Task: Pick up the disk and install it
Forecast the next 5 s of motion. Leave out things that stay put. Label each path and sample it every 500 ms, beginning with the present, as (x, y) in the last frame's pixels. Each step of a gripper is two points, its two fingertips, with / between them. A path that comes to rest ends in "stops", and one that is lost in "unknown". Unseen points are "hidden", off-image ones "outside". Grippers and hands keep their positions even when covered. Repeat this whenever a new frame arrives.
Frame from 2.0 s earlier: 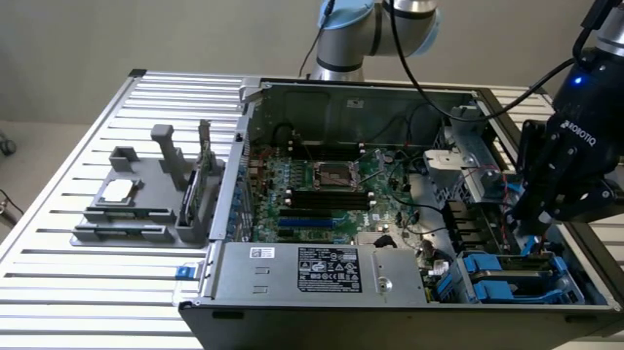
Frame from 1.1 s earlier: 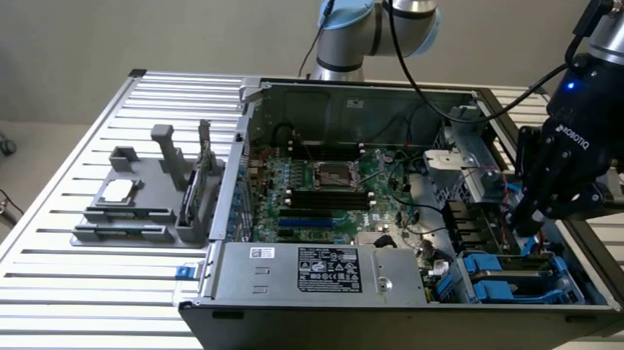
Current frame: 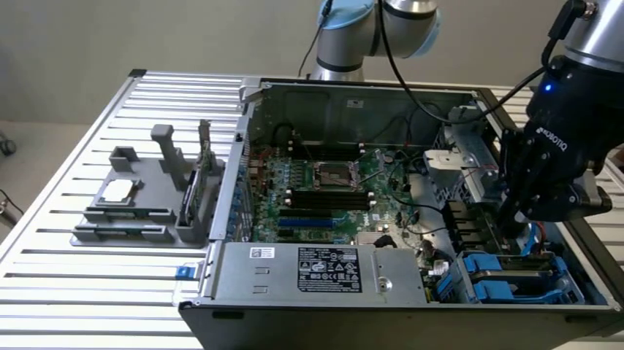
gripper: (502, 237)/(498, 231) (507, 238)/(504, 233) (511, 245)/(507, 239) (512, 248)/(508, 242) (513, 252)/(509, 246) (514, 254)/(511, 248) (514, 257)/(510, 251) stops

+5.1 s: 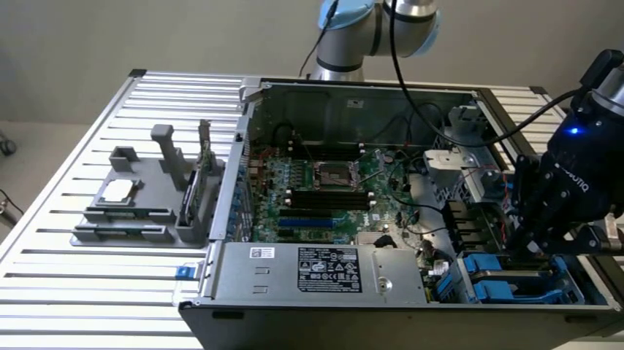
gripper: (512, 260)/(509, 254) (514, 260)/(510, 254) (514, 261)/(511, 254) (510, 261)/(507, 254) (508, 261)/(504, 254) (508, 260)/(504, 254) (509, 258)/(507, 254) (510, 258)/(507, 254) (512, 255)/(509, 251) (516, 251)/(514, 246) (521, 250)/(519, 246)

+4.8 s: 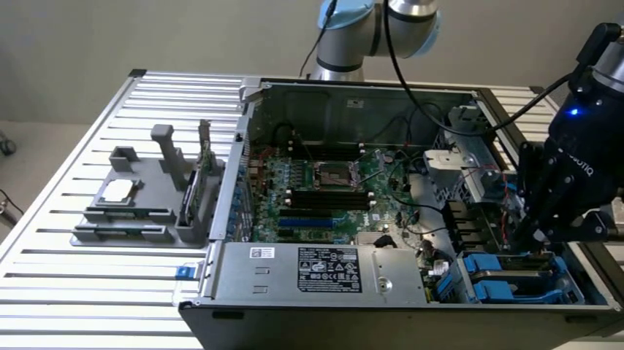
gripper: (518, 250)/(516, 246) (522, 251)/(520, 246) (514, 251)/(512, 247) (511, 251)/(509, 247) (510, 248)/(510, 248) (511, 246)/(511, 246) (511, 246)/(509, 243) (511, 247)/(507, 241) stops

